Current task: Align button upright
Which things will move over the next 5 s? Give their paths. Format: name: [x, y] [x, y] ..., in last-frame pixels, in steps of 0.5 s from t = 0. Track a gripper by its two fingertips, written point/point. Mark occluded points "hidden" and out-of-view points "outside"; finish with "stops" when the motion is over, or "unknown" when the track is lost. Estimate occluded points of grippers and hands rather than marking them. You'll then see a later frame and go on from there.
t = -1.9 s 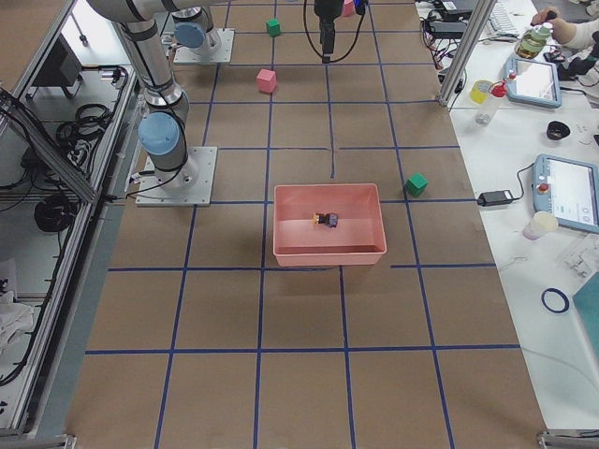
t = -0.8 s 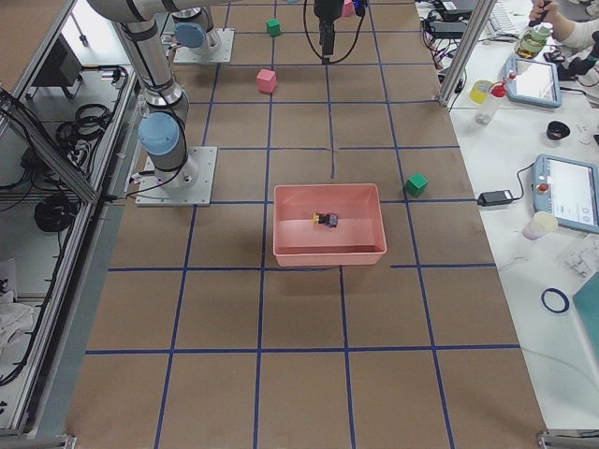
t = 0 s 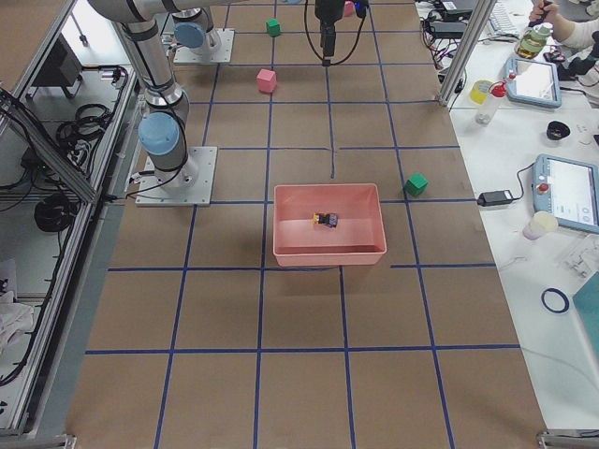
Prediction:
black push button with yellow cap: [326, 220] [326, 220] [326, 220] [326, 220] [326, 220] [326, 220] [326, 220] [325, 221] [324, 223] [328, 215] [338, 193]
robot's right gripper: [324, 48]/[326, 66] [330, 54]/[330, 72] [338, 89]/[338, 110] [338, 161]/[338, 185] [334, 191]/[335, 215] [333, 202]/[331, 226] [329, 211]/[326, 234] [325, 214]/[323, 237] [323, 219]/[321, 234] [328, 219]/[327, 230] [334, 206]/[333, 217]

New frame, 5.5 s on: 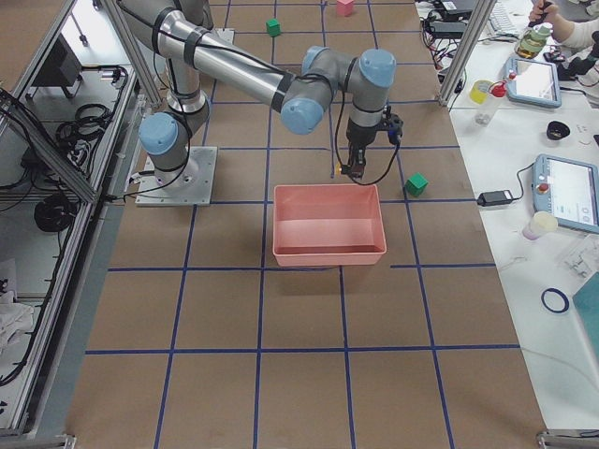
black push button with yellow cap: [349, 170] [357, 123] [356, 108] [354, 97] stops
robot's left gripper: outside outside outside outside outside outside outside outside outside/[311, 8] [317, 24]/[316, 36] [322, 46]/[320, 58]
robot's right gripper: [352, 165]/[352, 176] [359, 115]/[363, 123] [361, 100]/[365, 108] [358, 89]/[362, 96] [352, 86]/[356, 94] [352, 87]/[356, 95] [351, 78]/[359, 93] [339, 65]/[347, 81] [338, 68]/[344, 86] [337, 72]/[341, 90] [335, 74]/[337, 92]

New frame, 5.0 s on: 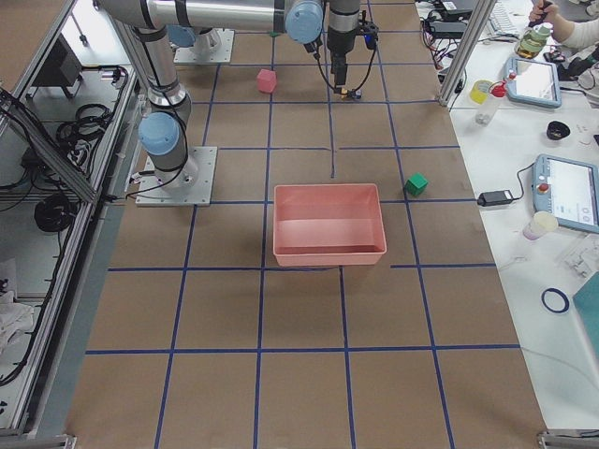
black push button with yellow cap: [351, 94] [351, 94] [351, 94] [351, 94] [351, 94] [351, 94] [351, 94] [351, 94] [352, 93] [355, 88] [359, 84]
robot's left gripper: [321, 45]/[320, 57] [329, 60]/[327, 72] [336, 75]/[334, 87] [336, 86]/[337, 98] [345, 87]/[345, 99] [346, 87]/[345, 100] [344, 87]/[342, 99] [345, 86]/[344, 98] [345, 90]/[345, 97] [347, 89]/[346, 95] [353, 82]/[353, 89]

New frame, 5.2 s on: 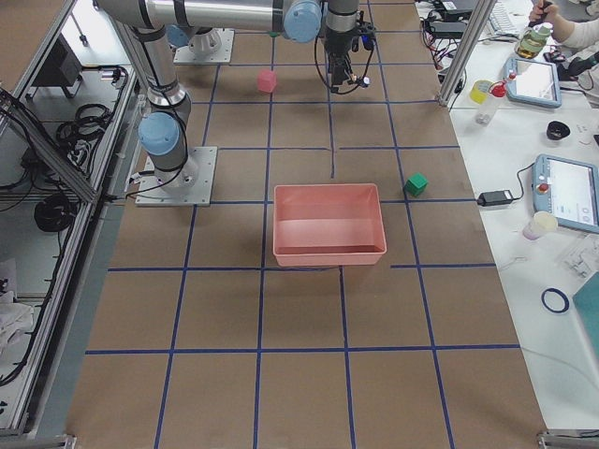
black push button with yellow cap: [360, 81] hidden hidden hidden hidden hidden [333, 91] [333, 92] stops
robot's left gripper: [353, 77]/[352, 83] [349, 55]/[349, 61] [346, 46]/[347, 52] [344, 49]/[345, 54] [335, 62]/[338, 66] [332, 76]/[338, 80] [330, 82]/[336, 86] [328, 84]/[334, 89] [327, 84]/[334, 89] [331, 65]/[343, 73] [333, 17]/[338, 26]

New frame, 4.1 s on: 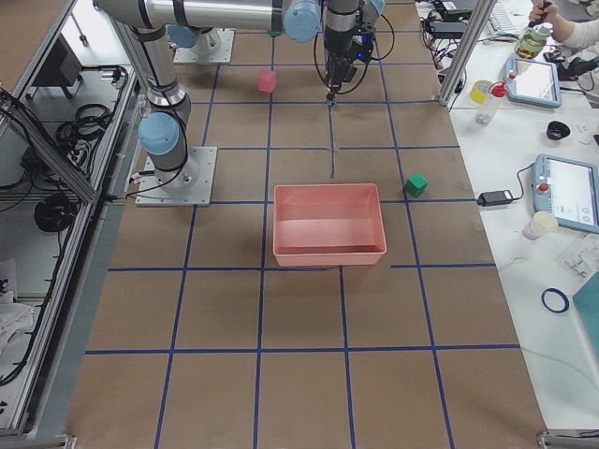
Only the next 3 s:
robot's left gripper: [327, 82]/[336, 89] [332, 53]/[344, 61] [333, 3]/[336, 12] outside outside outside outside

